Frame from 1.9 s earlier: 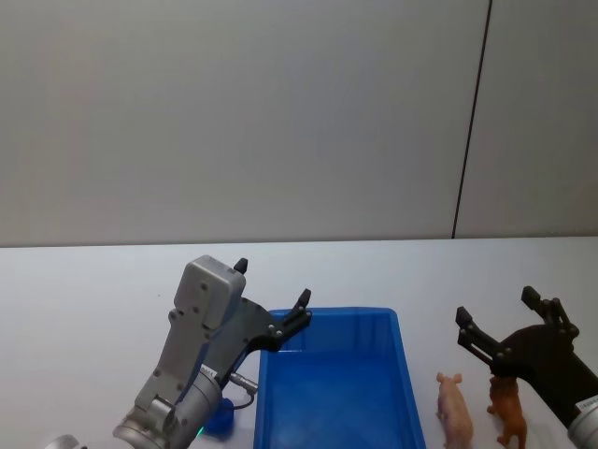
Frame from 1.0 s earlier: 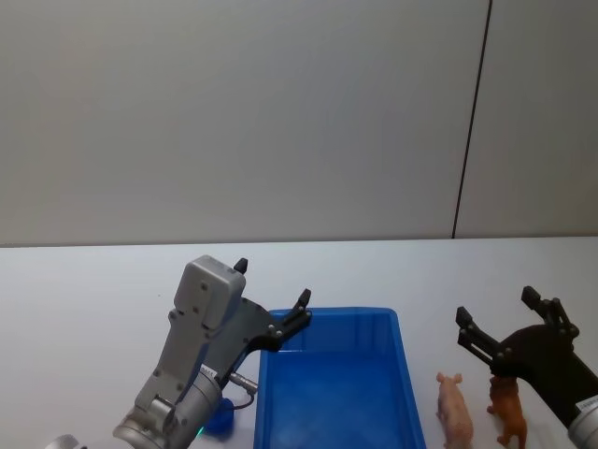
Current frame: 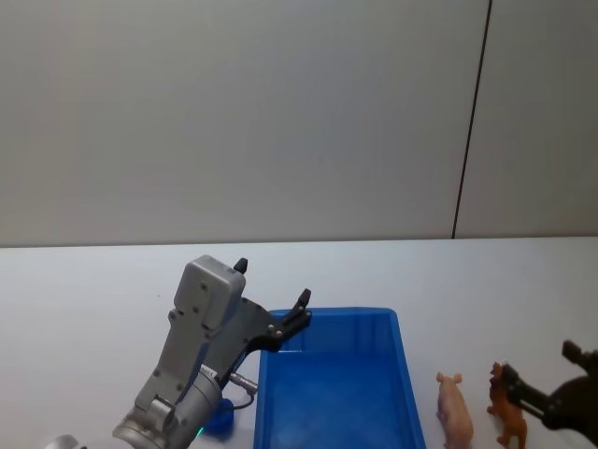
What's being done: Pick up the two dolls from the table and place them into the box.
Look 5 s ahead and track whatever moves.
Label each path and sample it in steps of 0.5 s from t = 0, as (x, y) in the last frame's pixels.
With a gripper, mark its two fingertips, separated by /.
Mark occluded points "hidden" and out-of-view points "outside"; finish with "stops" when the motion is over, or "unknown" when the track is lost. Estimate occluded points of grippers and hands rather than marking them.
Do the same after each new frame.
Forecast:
brown toy lion: (507, 405) (507, 405) (507, 405) (507, 402) (505, 384) (494, 353) (448, 333) (374, 363) (332, 375) (320, 375) (320, 375)
right gripper: (506, 369)/(567, 345) (505, 413)/(563, 390) (495, 423)/(544, 405) (487, 427)/(529, 416) (493, 409)/(528, 408) (486, 379)/(518, 383) (444, 353)/(475, 350) (377, 360)/(407, 345) (359, 358)/(398, 332) (387, 356)/(439, 325) (416, 388)/(469, 360)

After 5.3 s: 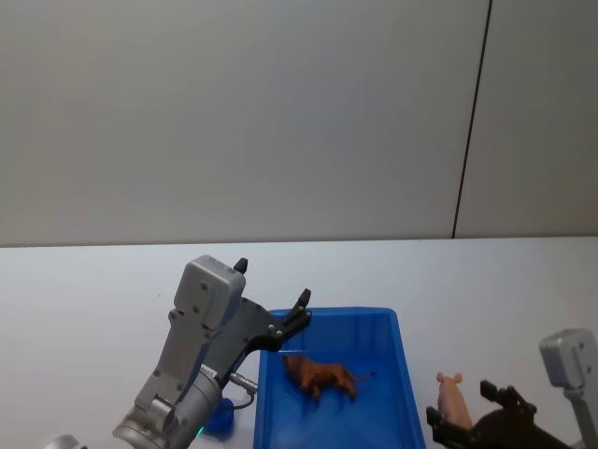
pink toy pig: (454, 412) (455, 411) (458, 404) (457, 381) (439, 334) (369, 351) (376, 405) (378, 427) stops
left gripper: (244, 261)/(307, 292) (244, 261)/(307, 292) (244, 261)/(307, 292) (244, 261)/(307, 292) (244, 261)/(307, 292) (244, 261)/(307, 292) (244, 261)/(307, 292) (244, 261)/(307, 292) (240, 262)/(303, 293) (217, 281)/(280, 312) (193, 314)/(254, 345)
right gripper: (431, 411)/(484, 384) (440, 428)/(485, 409) (447, 420)/(475, 410) (449, 398)/(478, 389) (433, 354)/(461, 342) (370, 350)/(399, 333) (361, 364)/(405, 335) (390, 367)/(442, 335) (426, 365)/(479, 334) (439, 366)/(493, 334) (444, 365)/(497, 334)

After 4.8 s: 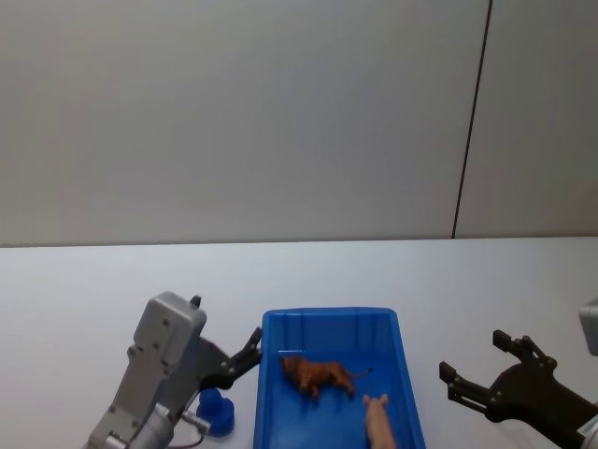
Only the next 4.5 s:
blue rubber duck: (216, 413) (216, 413) (216, 413) (216, 413) (216, 413) (217, 412) (214, 366) (247, 311) (318, 382) (350, 447)
left gripper: (197, 298)/(259, 330) (188, 339)/(247, 368) (187, 368)/(247, 392) (192, 380)/(248, 403) (201, 386)/(246, 406) (206, 390)/(239, 403) (205, 345)/(235, 356) (242, 291)/(268, 302) (293, 271)/(341, 298) (298, 260)/(354, 295)

